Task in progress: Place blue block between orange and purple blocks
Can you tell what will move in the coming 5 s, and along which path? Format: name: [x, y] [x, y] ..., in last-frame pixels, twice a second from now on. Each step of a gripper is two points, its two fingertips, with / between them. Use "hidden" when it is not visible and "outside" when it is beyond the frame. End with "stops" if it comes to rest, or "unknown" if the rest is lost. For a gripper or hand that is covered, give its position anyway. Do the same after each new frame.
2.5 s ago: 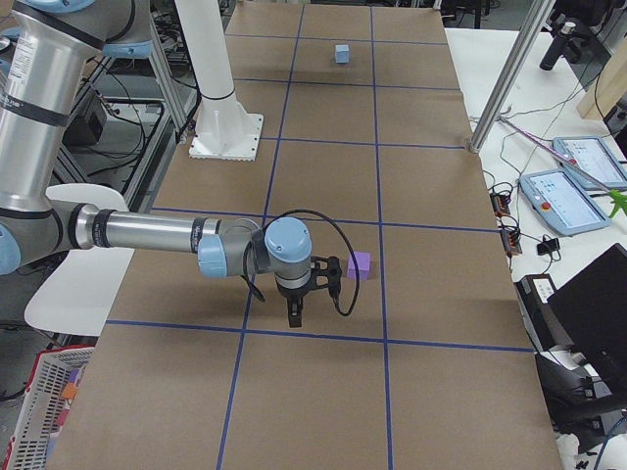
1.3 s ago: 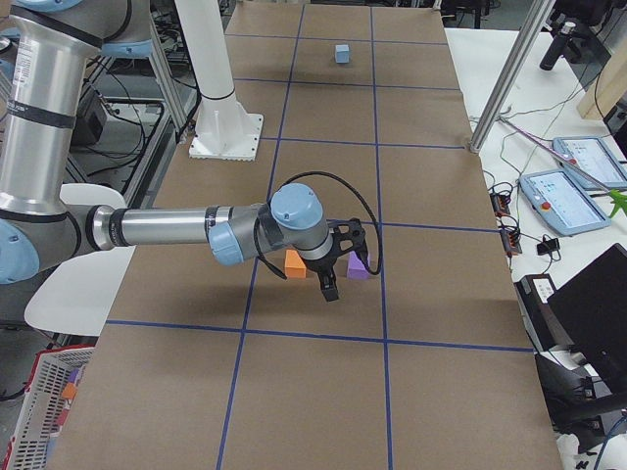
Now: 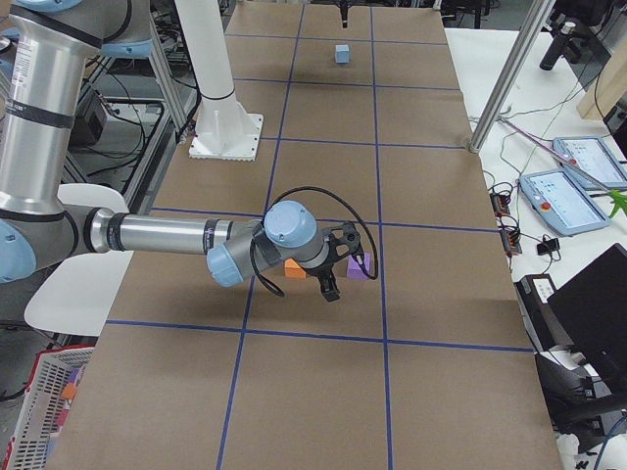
light blue block: [342, 54] [342, 54] [342, 54] [342, 54] [343, 55] [347, 57] [358, 80] [349, 108] [339, 134] hidden hidden
left gripper: [333, 299]/[333, 286] [333, 299]/[333, 286] [333, 299]/[333, 286] [333, 299]/[333, 287] [333, 300]/[333, 287] [333, 300]/[333, 287] [334, 299]/[334, 286] [334, 299]/[334, 286] [335, 295]/[335, 282] [348, 243]/[348, 232] [362, 192]/[361, 183]
right gripper: [345, 27]/[345, 23] [346, 42]/[346, 37] [347, 55]/[347, 49] [344, 58]/[344, 51] [343, 61]/[343, 54] [346, 63]/[346, 56] [358, 87]/[358, 79] [349, 115]/[350, 107] [340, 138]/[341, 130] [354, 105]/[355, 97] [369, 71]/[369, 64]

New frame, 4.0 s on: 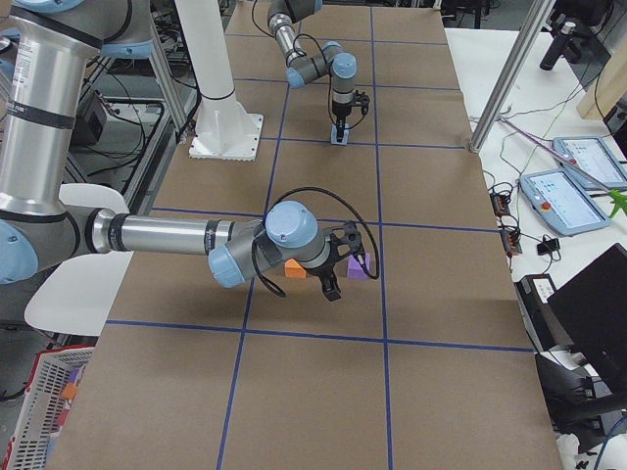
light blue block: [339, 134] hidden hidden hidden hidden hidden [339, 134] [339, 134] [339, 134] [339, 142] [339, 165]
left gripper: [334, 299]/[334, 286] [347, 247]/[347, 236] [361, 196]/[360, 187] [371, 150]/[370, 142] [358, 141]/[357, 133] [345, 132]/[344, 125] [335, 127]/[334, 120] [336, 133]/[335, 125] [337, 139]/[336, 131] [337, 151]/[337, 142] [338, 175]/[338, 164]
right gripper: [339, 141]/[340, 132] [353, 107]/[354, 100] [368, 74]/[368, 67] [380, 44]/[380, 38] outside outside outside outside outside outside outside

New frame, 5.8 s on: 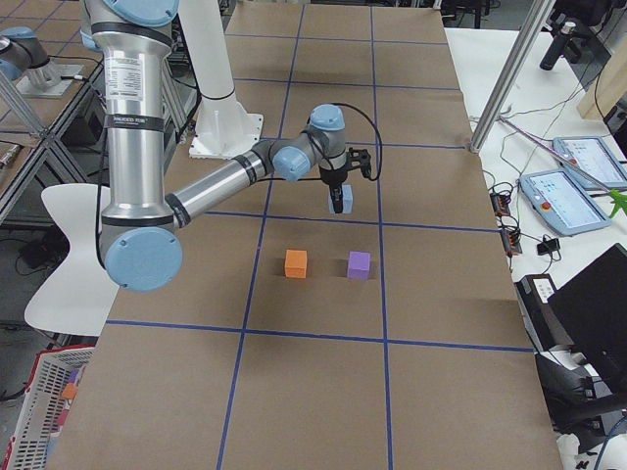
light blue block: [340, 199] [336, 222] [332, 246] [328, 266] [326, 267] [323, 267] hidden hidden hidden hidden hidden
left gripper: [339, 211]/[339, 198] [334, 234]/[335, 221] [329, 257]/[331, 245] [325, 279]/[329, 266] [330, 284]/[332, 271] [336, 290]/[336, 277] [331, 312]/[331, 299] [325, 336]/[325, 322] [324, 341]/[324, 326] stops

